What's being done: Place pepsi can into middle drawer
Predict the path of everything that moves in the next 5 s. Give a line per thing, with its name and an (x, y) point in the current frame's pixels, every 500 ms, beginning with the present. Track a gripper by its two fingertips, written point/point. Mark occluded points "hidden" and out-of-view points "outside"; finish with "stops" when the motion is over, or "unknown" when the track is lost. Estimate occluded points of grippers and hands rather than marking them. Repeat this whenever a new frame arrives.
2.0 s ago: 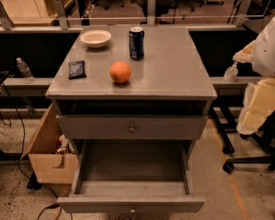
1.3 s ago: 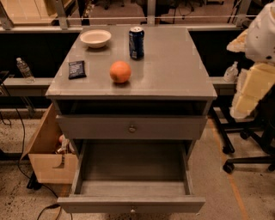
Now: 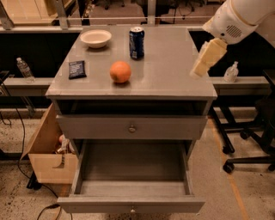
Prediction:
blue pepsi can: (137, 43) (137, 43) (137, 43) (137, 43) (137, 43) (137, 43) (137, 43) (137, 43) (135, 43) (137, 43) (146, 41)
robot gripper with yellow fingers: (194, 76)/(203, 27) (176, 59)/(190, 18) (161, 51)/(179, 15) (148, 49)/(167, 17) (135, 46)/(156, 19) (129, 46)/(148, 20) (124, 46)/(142, 22) (124, 45)/(139, 25) (126, 43)/(135, 30) (131, 42)/(135, 32) (139, 40)/(144, 30)

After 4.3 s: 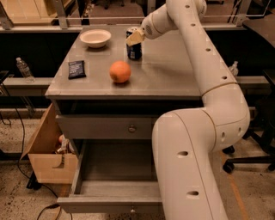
blue pepsi can: (134, 43) (143, 42) (152, 40) (161, 37) (168, 27) (172, 22) (171, 30) (171, 42) (171, 66) (167, 95) (164, 109)
robot gripper with yellow fingers: (128, 42)/(132, 33) (136, 41)/(141, 31) (145, 39)/(150, 29) (154, 37)/(159, 25) (161, 26)/(165, 13) (164, 21)/(168, 7) (163, 31)/(167, 16) (163, 44)/(166, 29) (164, 70)/(166, 52) (160, 98)/(162, 79) (157, 113)/(160, 94)

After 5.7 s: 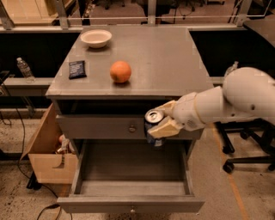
blue pepsi can: (155, 128) (146, 143) (138, 155) (137, 156) (132, 160) (127, 165) (124, 170) (120, 171) (115, 172) (111, 173) (105, 174)
robot gripper with yellow fingers: (150, 133)/(152, 114) (141, 148)/(143, 130) (134, 159)/(135, 142) (132, 160)/(134, 144) (128, 164)/(130, 148) (123, 170)/(125, 154) (120, 176)/(121, 159) (116, 177)/(117, 160) (111, 177)/(113, 161) (107, 179)/(108, 163) (103, 181)/(103, 165)

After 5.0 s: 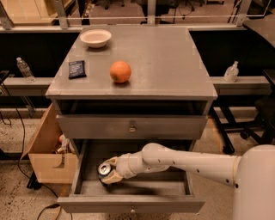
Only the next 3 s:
robot gripper with yellow fingers: (103, 181)/(103, 165) (101, 181)/(101, 165) (101, 181)/(101, 165) (100, 181)/(100, 165) (100, 182)/(100, 165) (100, 185)/(101, 162) (102, 193)/(105, 153)

